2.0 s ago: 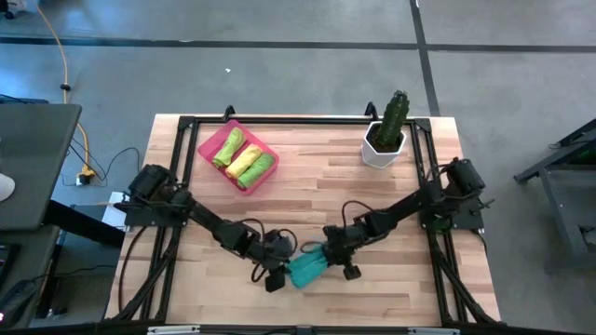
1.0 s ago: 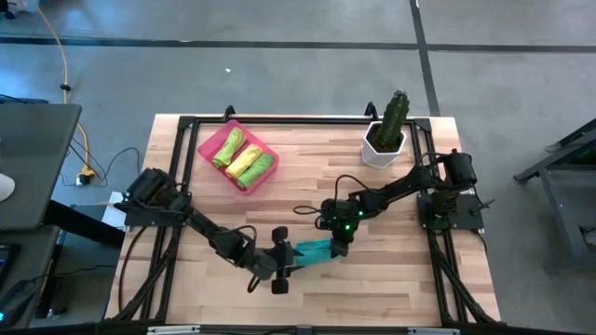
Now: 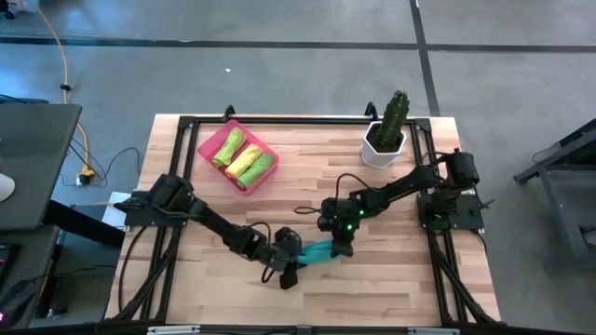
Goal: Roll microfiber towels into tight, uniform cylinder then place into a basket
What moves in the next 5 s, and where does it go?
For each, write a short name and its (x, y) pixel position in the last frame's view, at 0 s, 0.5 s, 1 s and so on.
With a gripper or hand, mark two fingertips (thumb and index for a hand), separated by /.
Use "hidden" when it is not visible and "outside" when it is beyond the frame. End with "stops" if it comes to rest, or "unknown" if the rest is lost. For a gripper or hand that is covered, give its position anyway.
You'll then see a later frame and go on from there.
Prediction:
teal microfiber towel: (316, 252) (316, 252) (316, 252) (315, 253) (314, 254) (310, 256) (311, 254) (312, 254) (314, 251) (316, 248) (295, 191)
robot's left gripper: (303, 259)/(304, 268) (300, 260)/(301, 264) (300, 260)/(301, 264) (300, 260)/(301, 264) (301, 259)/(301, 265) (298, 250)/(297, 264) (305, 253)/(304, 266) (312, 250)/(312, 263) (311, 251)/(311, 261) (312, 254)/(312, 255) (289, 196)/(290, 198)
robot's right gripper: (332, 257)/(332, 254) (329, 245)/(325, 238) (332, 261)/(328, 252) (330, 258)/(325, 246) (330, 255)/(328, 249) (330, 259)/(330, 258) (329, 257)/(329, 256) (330, 259)/(330, 258) (330, 259)/(330, 257) (341, 242)/(339, 233) (352, 232)/(349, 222)

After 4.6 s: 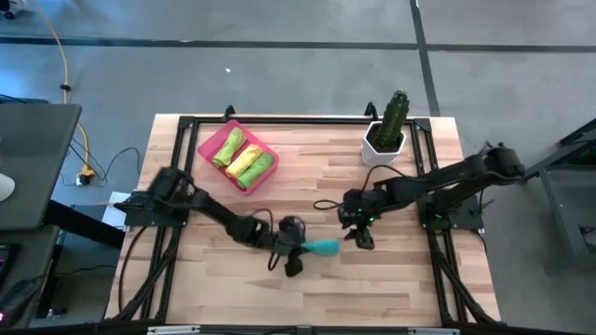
teal microfiber towel: (317, 248) (285, 183) (236, 147) (235, 151) stops
robot's left gripper: (311, 248)/(311, 249) (276, 181)/(277, 182) (235, 150)/(236, 151) (234, 155)/(235, 156) (232, 160)/(234, 161) (230, 157)/(240, 162) (248, 149)/(257, 156) (257, 148)/(265, 159) (241, 147)/(247, 157) (229, 157)/(234, 168) (249, 176)/(254, 185)
robot's right gripper: (344, 239)/(342, 230) (353, 228)/(350, 218) (353, 224)/(351, 213) (353, 224)/(351, 213) (353, 224)/(351, 213) (353, 224)/(351, 213) (355, 223)/(353, 213) (356, 223)/(355, 213) (362, 212)/(362, 202) stops

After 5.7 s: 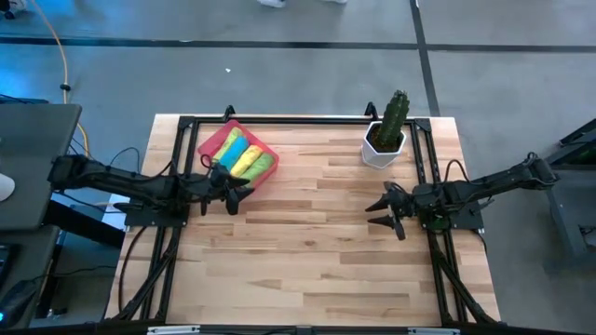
robot's left gripper: (251, 182)/(255, 189) (248, 183)/(252, 191) (247, 182)/(251, 189) (247, 181)/(251, 188) (237, 164)/(238, 170) (218, 141)/(219, 147) (215, 137)/(216, 142) stops
robot's right gripper: (367, 220)/(365, 211) (367, 221)/(365, 212) (367, 221)/(365, 212) (371, 218)/(369, 209) (379, 212)/(376, 202) (375, 196)/(374, 187) (379, 166)/(382, 159) (382, 159)/(387, 153) stops

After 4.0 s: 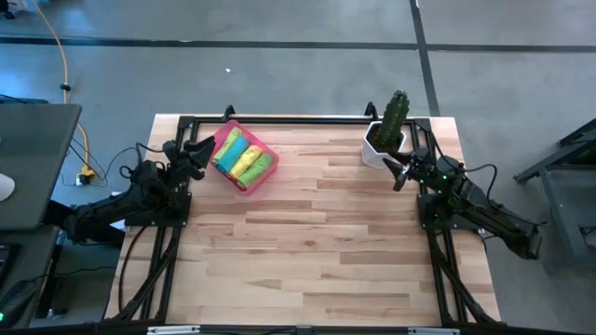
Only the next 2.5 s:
human hand: outside outside outside (1, 311)/(9, 306) (8, 300)/(19, 298) (13, 291)/(27, 291)

